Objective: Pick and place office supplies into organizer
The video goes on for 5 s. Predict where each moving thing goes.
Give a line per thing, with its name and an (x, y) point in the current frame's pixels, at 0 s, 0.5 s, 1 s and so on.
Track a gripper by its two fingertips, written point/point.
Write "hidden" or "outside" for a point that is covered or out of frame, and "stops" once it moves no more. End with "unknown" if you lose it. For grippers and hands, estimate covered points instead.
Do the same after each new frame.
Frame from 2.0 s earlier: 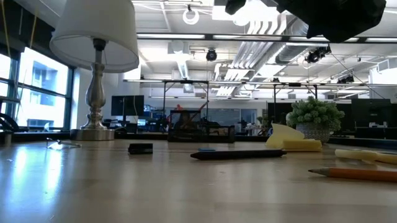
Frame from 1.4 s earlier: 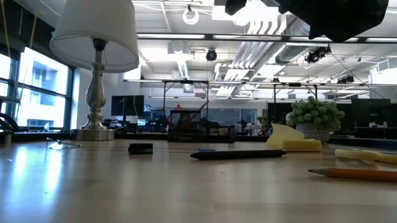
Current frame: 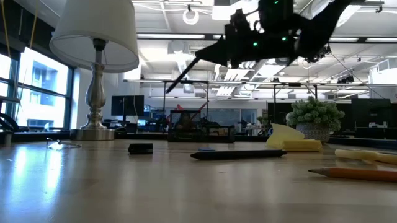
slim black pen: (184, 74) (193, 82) (195, 97) (195, 110) (193, 115) (192, 118) stops
robot's left gripper: outside outside outside outside outside outside (167, 31)/(167, 29) (169, 53)/(169, 52) (168, 42)/(168, 40) (158, 41)/(157, 39) (155, 47)/(155, 45)
robot's right gripper: (195, 54)/(196, 55) (201, 60)/(202, 60) (199, 83)/(200, 83) (200, 94)/(201, 94) (200, 95)/(202, 96) (192, 77)/(195, 80) (208, 93)/(206, 97) (203, 95)/(207, 97) (186, 116)/(194, 117) (202, 142)/(212, 138) (196, 150)/(206, 147)

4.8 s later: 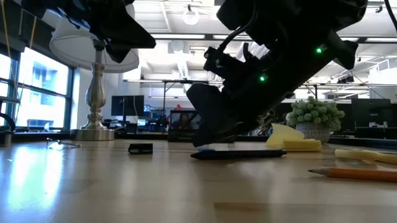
blue pen: (207, 151) (207, 151) (206, 151) (207, 150) (211, 150) (213, 150) (215, 149) (220, 89) (197, 80) (195, 77) (183, 95)
robot's left gripper: (156, 46)/(155, 44) (155, 47)/(154, 46) (154, 48)/(154, 47) (154, 50)/(153, 48) (153, 50)/(153, 48) (152, 47)/(151, 45) (151, 47)/(151, 45) (151, 48)/(150, 46) (151, 49)/(150, 47) (151, 53)/(151, 52) (151, 53)/(151, 51)
robot's right gripper: (195, 144)/(205, 141) (200, 154)/(209, 151) (215, 160)/(217, 158) (219, 162)/(222, 159) (224, 160)/(229, 154) (224, 164)/(231, 160) (222, 153)/(227, 151) (227, 83)/(230, 82) (198, 78)/(199, 78) (199, 76)/(201, 76) (181, 96)/(183, 95)

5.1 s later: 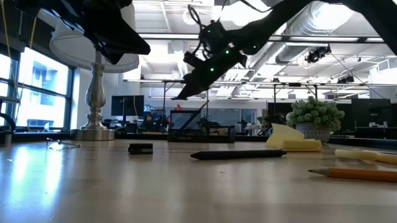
blue pen: (179, 99) (182, 112) (181, 111) (181, 111) (181, 111) (181, 111) (181, 111) hidden hidden (181, 111) (181, 111)
robot's left gripper: (150, 52)/(150, 51) (148, 52)/(148, 50) (148, 52)/(148, 51) (145, 55)/(145, 53) (144, 53)/(143, 52) (146, 51)/(145, 50) (145, 32)/(144, 30) (124, 19)/(122, 17) (125, 83)/(120, 80) (150, 50)/(146, 43) (174, 50)/(172, 42)
robot's right gripper: (179, 98)/(180, 97) (183, 111)/(184, 111) (187, 116)/(189, 114) (185, 114)/(190, 111) (177, 113)/(180, 113) (137, 86)/(145, 92) (142, 92)/(158, 100) (166, 126)/(176, 131) (222, 146)/(221, 146) (246, 122)/(242, 120) (278, 109)/(274, 111)

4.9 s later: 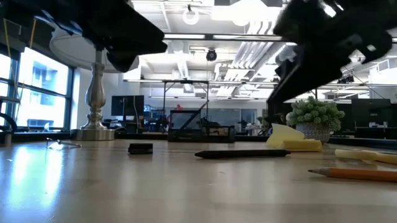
black retractable pen: (243, 154) (243, 154) (243, 154) (240, 153) (230, 139) (209, 95) (198, 64) (198, 95) (194, 92) (193, 98) (189, 113)
robot's left gripper: (169, 48)/(166, 40) (186, 38)/(185, 30) (184, 44)/(183, 37) (185, 42)/(184, 35) (182, 21)/(179, 11) (150, 27)/(147, 17) (142, 38)/(138, 29) (144, 45)/(142, 38) (138, 56)/(136, 51) stops
robot's right gripper: (273, 103)/(269, 105) (281, 130)/(276, 129) (279, 150)/(272, 148) (278, 157)/(273, 154) (270, 147)/(269, 147) (231, 83)/(231, 83) (214, 56)/(214, 56) (210, 93)/(210, 93) (209, 92)/(209, 92) (211, 89)/(211, 89) (208, 96)/(208, 95)

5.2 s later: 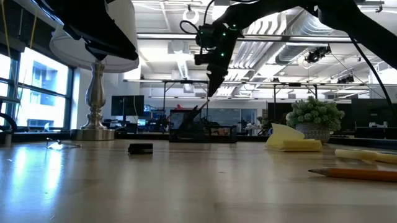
black retractable pen: (186, 120) (182, 121) stops
black mesh desk organizer: (202, 128) (197, 128) stops
robot's left gripper: (138, 58)/(136, 53) (137, 60)/(135, 55) (137, 60)/(135, 55) (136, 61)/(134, 56) (135, 63)/(133, 58) (134, 64)/(132, 60) stops
robot's right gripper: (210, 96)/(210, 96) (205, 117)/(205, 119) (190, 126)/(192, 125) (190, 125)/(192, 125) (176, 115)/(178, 117) (175, 135)/(175, 135) (174, 124)/(175, 124) (187, 126)/(187, 126) (187, 125)/(187, 125) (190, 125)/(190, 125) (175, 113)/(175, 113)

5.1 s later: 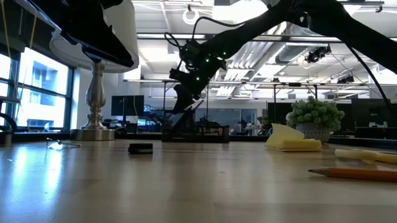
robot's left gripper: (134, 65)/(132, 62) (133, 67)/(131, 63) (132, 68)/(130, 64) (132, 68)/(130, 64) (132, 67)/(130, 64) (131, 68)/(129, 64) (127, 68)/(125, 64) (139, 54)/(138, 48) (148, 48)/(148, 39) (161, 21)/(158, 12) outside
robot's right gripper: (173, 113)/(173, 113) (172, 119)/(172, 119) (173, 118)/(173, 118) (173, 118)/(173, 118) (183, 108)/(183, 108) (210, 108)/(210, 108) (233, 93)/(233, 93) (277, 83)/(277, 83) (318, 81)/(318, 81) (364, 72)/(364, 72) outside

